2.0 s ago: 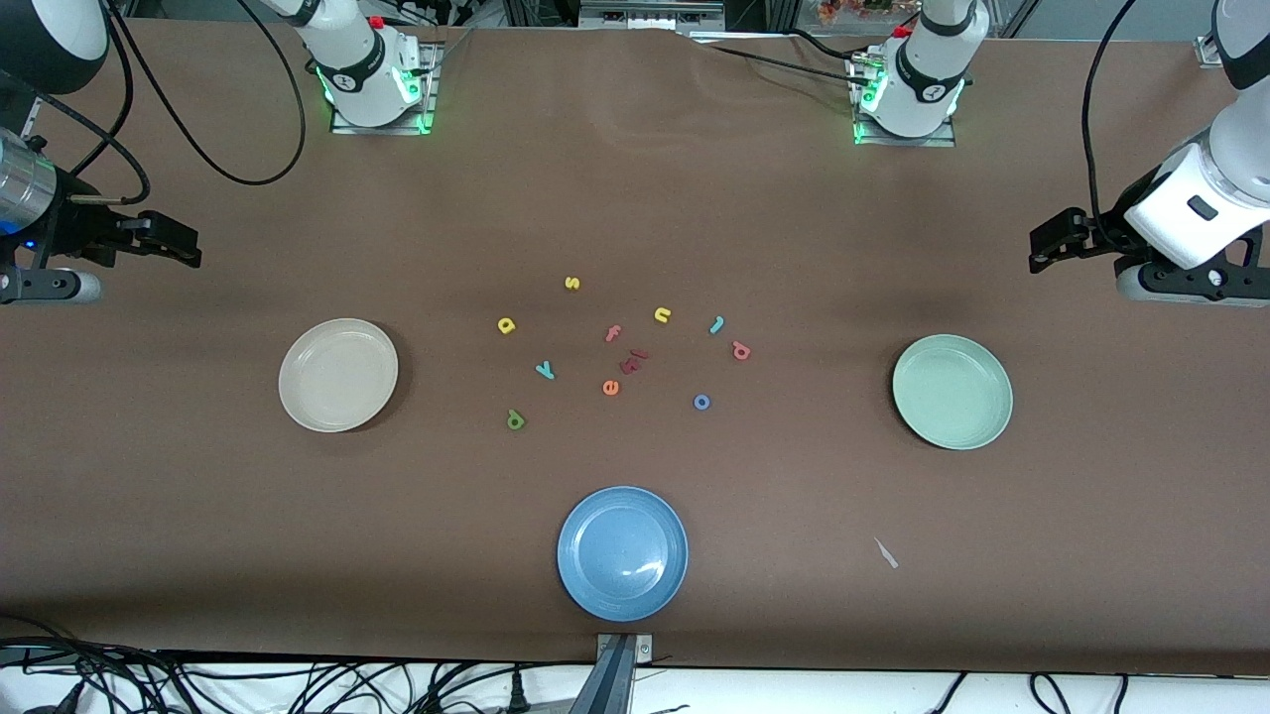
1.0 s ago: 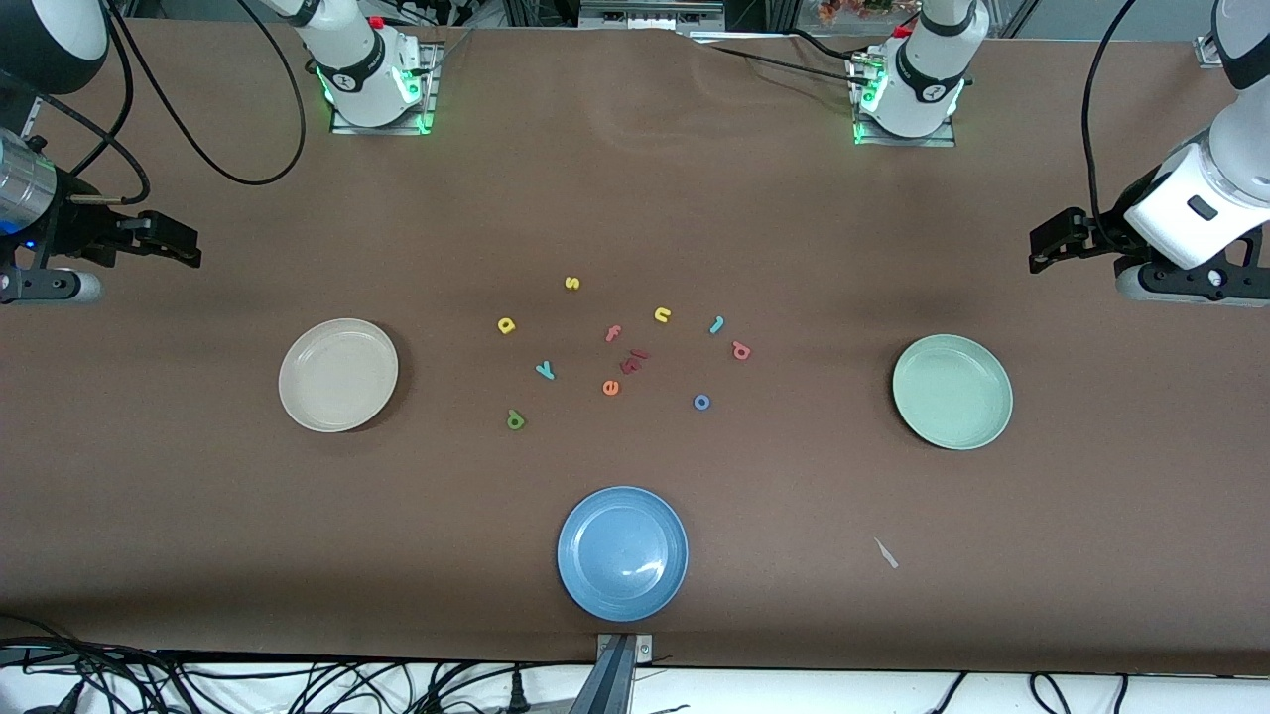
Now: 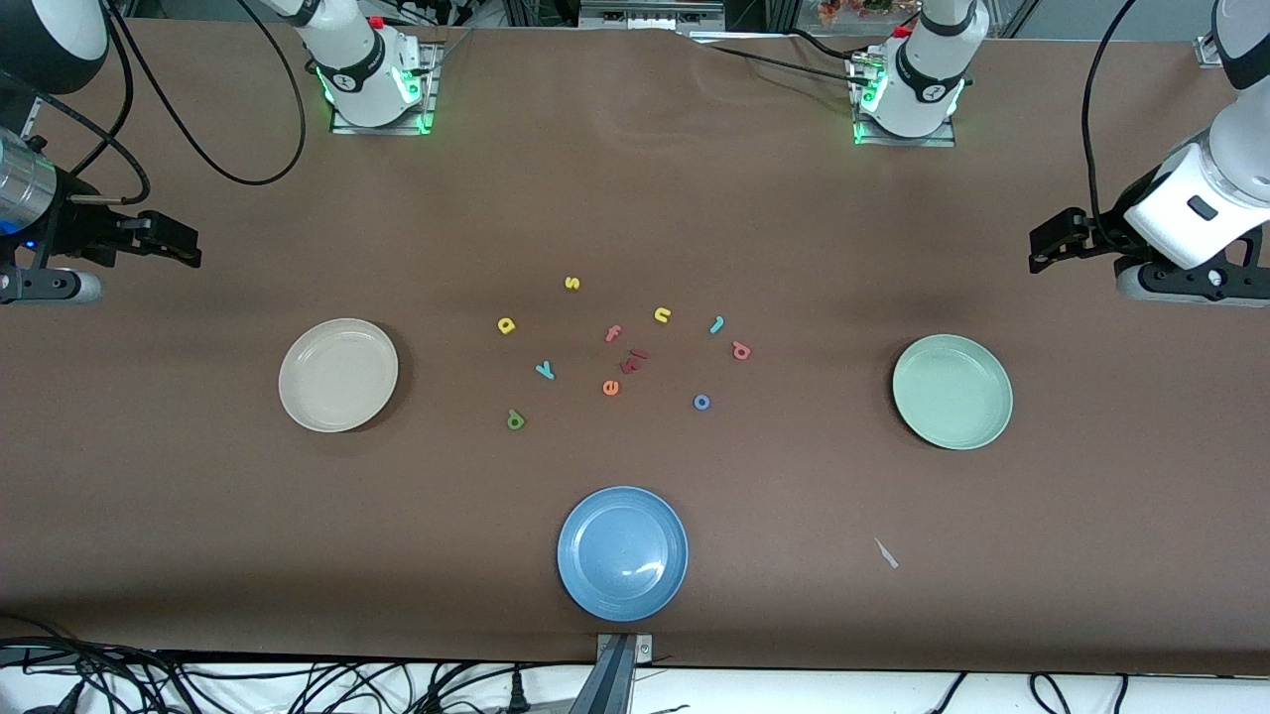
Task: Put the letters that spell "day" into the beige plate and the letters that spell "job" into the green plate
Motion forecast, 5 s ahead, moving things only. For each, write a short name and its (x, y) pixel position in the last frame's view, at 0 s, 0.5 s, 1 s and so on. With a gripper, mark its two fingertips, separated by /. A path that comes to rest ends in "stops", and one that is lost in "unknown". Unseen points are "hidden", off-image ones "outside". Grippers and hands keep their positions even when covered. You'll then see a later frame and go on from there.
robot's left gripper: (1034, 265)/(1112, 270) (1034, 265)/(1112, 270) (1034, 265)/(1112, 270) (1023, 267)/(1100, 273) (898, 315)/(965, 330) (801, 354)/(861, 369) (727, 359)/(782, 368) (722, 360)/(775, 359) (707, 361)/(754, 343) (722, 354)/(744, 342) (725, 355)/(747, 342)
robot's right gripper: (117, 260)/(195, 260) (117, 260)/(195, 260) (117, 260)/(195, 260) (117, 260)/(195, 260) (118, 260)/(196, 260) (120, 260)/(197, 260) (213, 284)/(284, 277) (312, 307)/(376, 300) (386, 325)/(444, 317) (432, 324)/(485, 314) (468, 327)/(518, 314)

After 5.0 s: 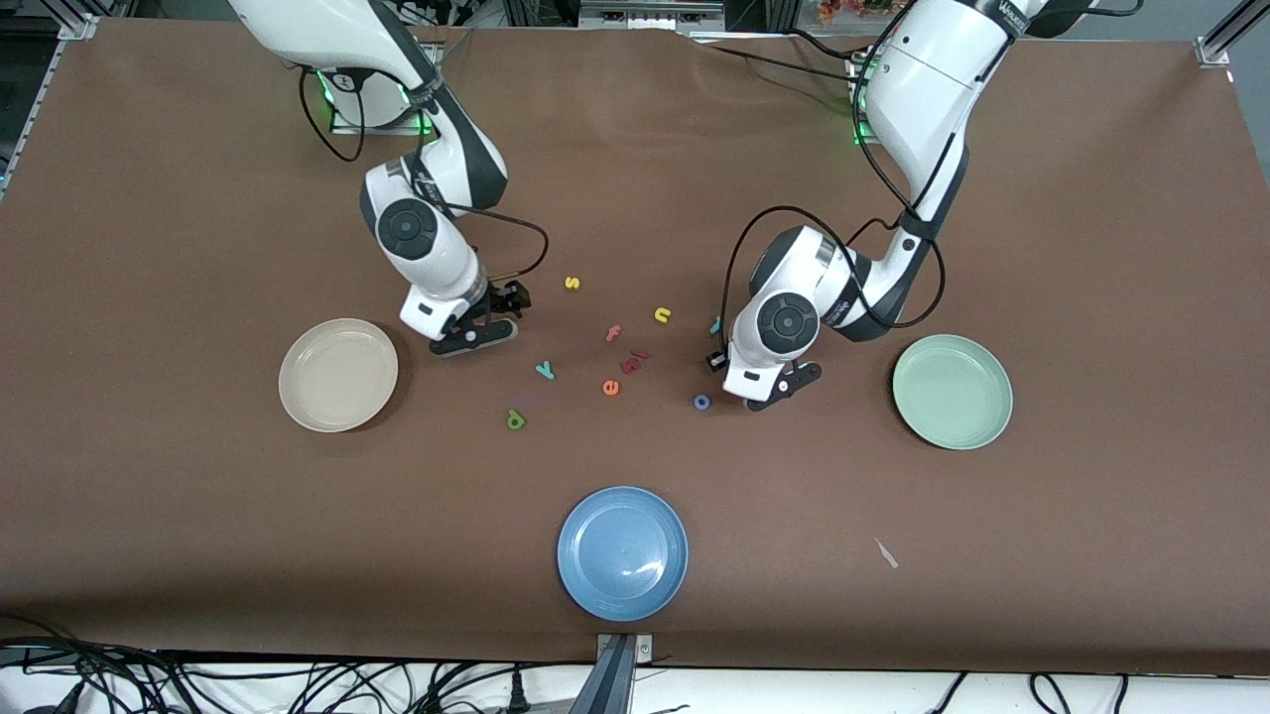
robot's left gripper: (725, 355)/(747, 342) (728, 354)/(741, 347) (733, 358)/(746, 350) (821, 365)/(837, 359) (930, 380)/(946, 378) (949, 379)/(964, 379) (905, 379)/(946, 381) (795, 361)/(847, 350) (703, 318)/(755, 315) (706, 298)/(743, 309) (710, 313)/(731, 320)
robot's right gripper: (468, 327)/(517, 314) (489, 328)/(534, 308) (488, 333)/(529, 311) (493, 337)/(523, 318) (496, 337)/(517, 323) (501, 335)/(514, 327) (484, 341)/(496, 333) (392, 355)/(407, 349) (339, 365)/(363, 356) (352, 380)/(403, 359) (419, 392)/(467, 365)

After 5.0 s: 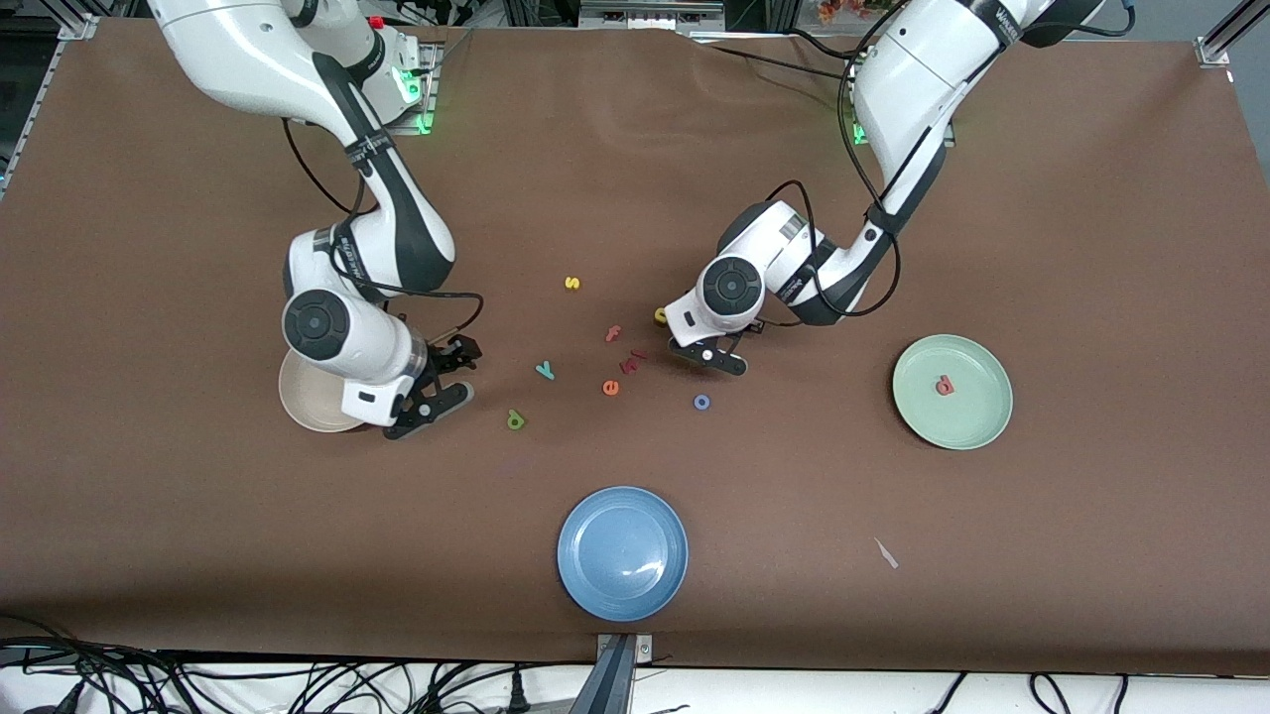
robot's left gripper: (710, 313)/(731, 320) (716, 320)/(723, 323) (744, 331)/(752, 333) (867, 353)/(876, 356) (934, 379)/(943, 382) (925, 389)/(940, 393) (897, 387)/(947, 402) (880, 398)/(935, 417) (874, 409)/(931, 423) (805, 432)/(861, 427) (752, 444)/(801, 426)
robot's right gripper: (418, 392)/(467, 365) (477, 395)/(522, 364) (509, 395)/(553, 365) (520, 396)/(564, 367) (520, 398)/(562, 369) (523, 393)/(558, 369) (525, 388)/(553, 369) (525, 382)/(549, 367) stops

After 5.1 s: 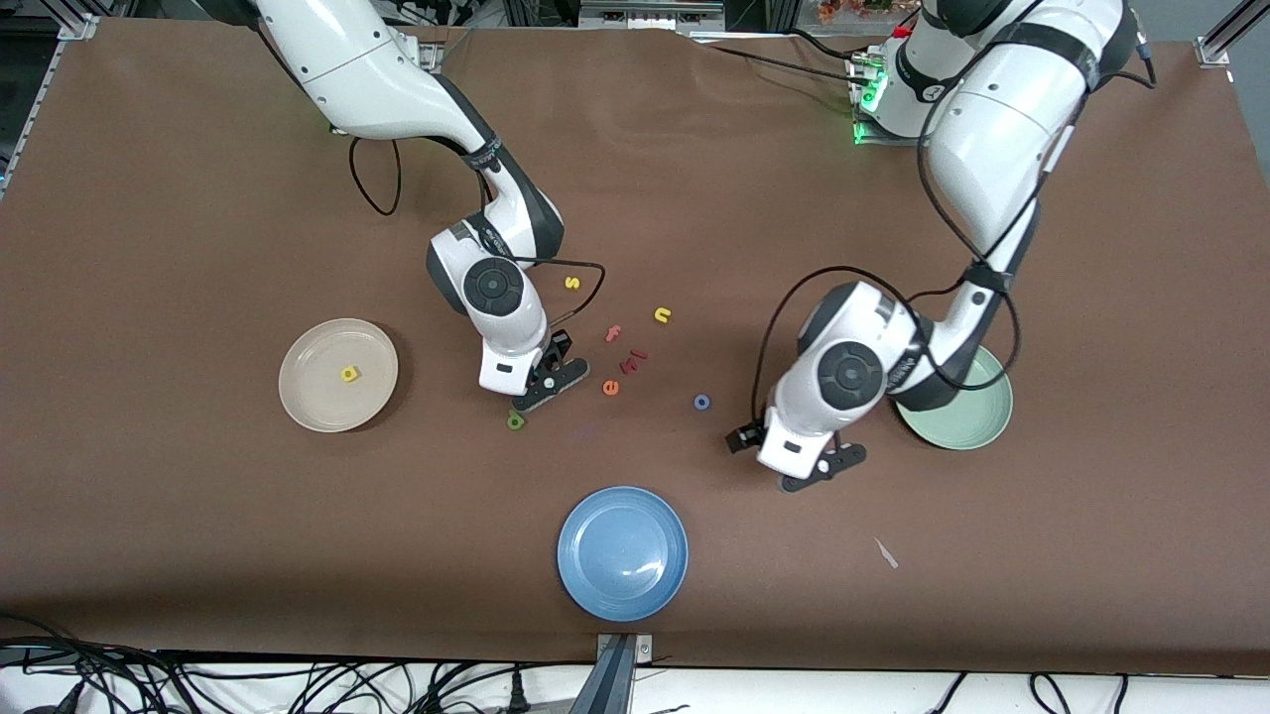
robot's left gripper: (741, 441)/(789, 420) (699, 415)/(738, 394) (686, 413)/(712, 398) (681, 403)/(705, 390) (696, 408)/(709, 401) (765, 396)/(780, 390) (880, 391)/(896, 385) (914, 387)/(929, 384) (909, 376)/(923, 374) (906, 370)/(933, 367) (922, 379)/(981, 376)
robot's right gripper: (533, 379)/(545, 371) (523, 379)/(535, 371) (425, 379)/(439, 372) (342, 367)/(356, 360) (329, 372)/(375, 355) (372, 386)/(424, 364) (435, 401)/(484, 376) (464, 417)/(511, 388) (474, 433)/(518, 402) (486, 438)/(529, 406) (501, 442)/(537, 412)

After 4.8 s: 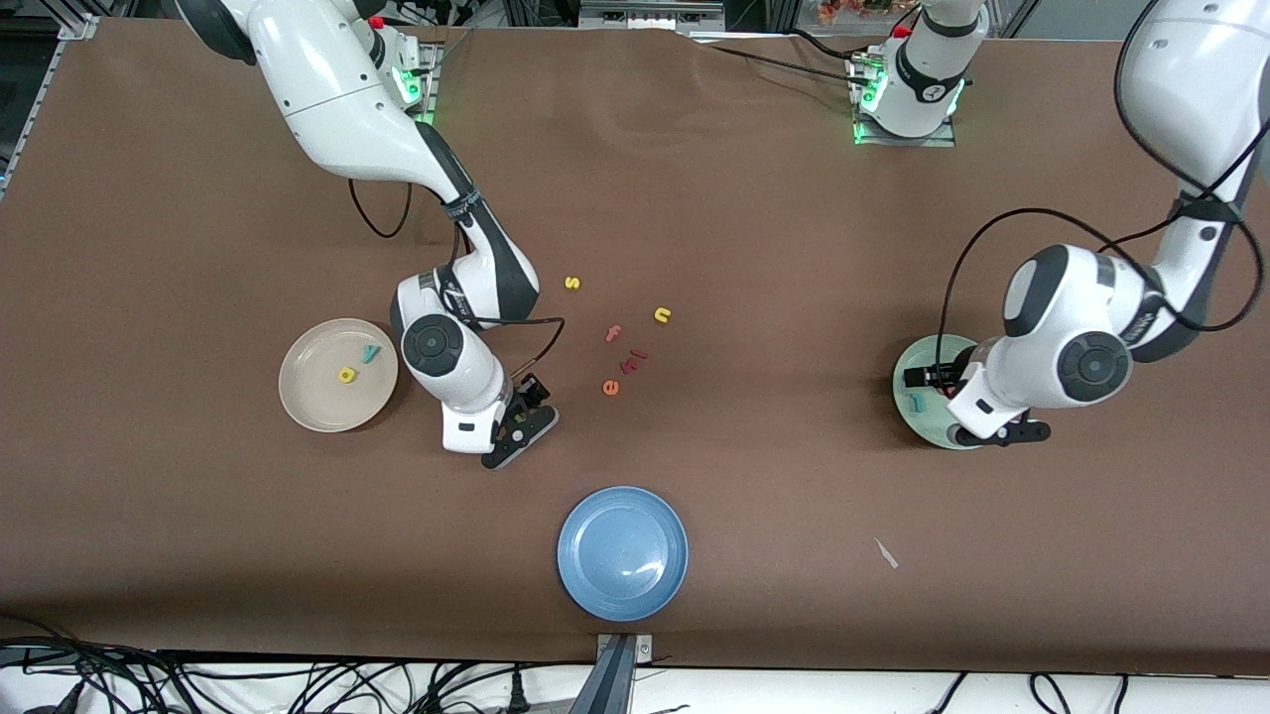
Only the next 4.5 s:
robot's left gripper: (914, 376)/(967, 372) (939, 372)/(1005, 371) (986, 345)/(1063, 350) (1025, 282)/(1107, 285) (1020, 268)/(1097, 272) (1017, 256)/(1094, 261) stops
robot's right gripper: (496, 442)/(535, 411) (500, 439)/(534, 412) (498, 433)/(531, 407) (502, 431)/(524, 413) (506, 429)/(520, 417) (507, 423)/(519, 413) (475, 423)/(488, 413) (353, 410)/(367, 401) (316, 397)/(354, 375) (288, 381)/(342, 352)

